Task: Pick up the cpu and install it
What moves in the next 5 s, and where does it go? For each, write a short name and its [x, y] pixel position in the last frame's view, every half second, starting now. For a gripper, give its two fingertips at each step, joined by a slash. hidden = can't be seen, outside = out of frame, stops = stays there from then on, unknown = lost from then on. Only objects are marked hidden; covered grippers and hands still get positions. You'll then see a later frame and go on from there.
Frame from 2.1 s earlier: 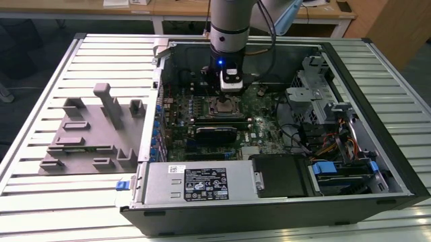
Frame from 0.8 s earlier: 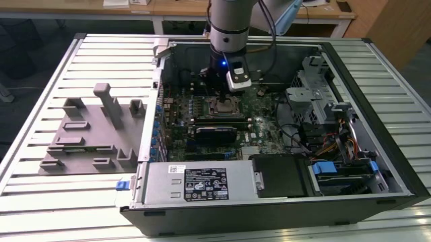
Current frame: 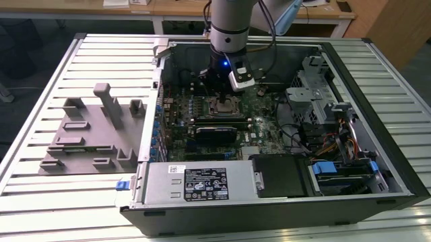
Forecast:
gripper: [223, 102]/[222, 102] [223, 103]/[223, 103] [222, 103]/[222, 103] [220, 104]/[220, 104] [219, 105]/[219, 105] [217, 105]/[217, 105] stops

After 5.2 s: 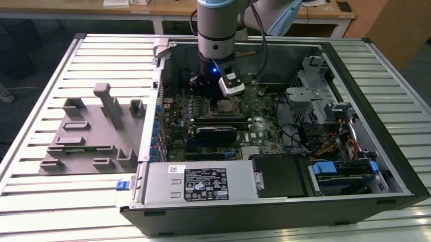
gripper: [214, 107]/[214, 107] [214, 107]/[214, 107] [214, 107]/[214, 107] [215, 107]/[214, 107] [214, 106]/[214, 106] [215, 105]/[214, 105] [215, 103]/[214, 103] [215, 100]/[215, 100] [215, 98]/[215, 98] stops

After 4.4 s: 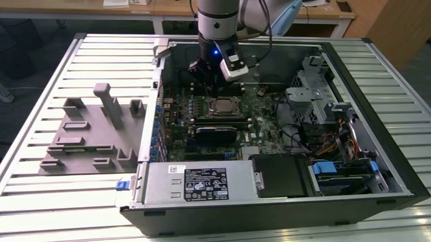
gripper: [216, 96]/[215, 96] [216, 96]/[215, 96] [220, 96]/[219, 96] [226, 95]/[225, 95] [227, 95]/[227, 95] [227, 94]/[227, 94] [227, 94]/[227, 94] [227, 94]/[227, 94] [225, 94]/[225, 94] stops

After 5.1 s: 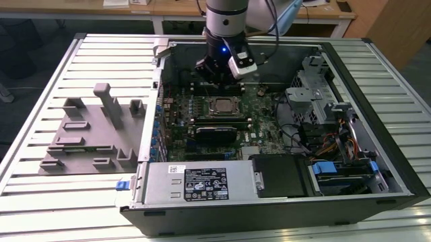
gripper: [222, 94]/[221, 94] [218, 94]/[218, 94] [214, 94]/[214, 94] [209, 94]/[209, 94] [204, 94]/[204, 94] [202, 93]/[202, 93] [200, 91]/[200, 91] [199, 87]/[199, 87] [199, 85]/[198, 85] stops

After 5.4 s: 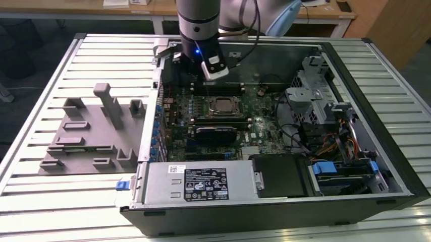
metal CPU socket lever: [207, 91] [214, 91] [218, 91] stops
gripper: [201, 82]/[201, 82] [208, 82]/[208, 82] [214, 82]/[214, 82] [220, 82]/[220, 82] [226, 82]/[226, 82] [228, 82]/[228, 82] [228, 83]/[228, 83] [230, 85]/[230, 85] stops

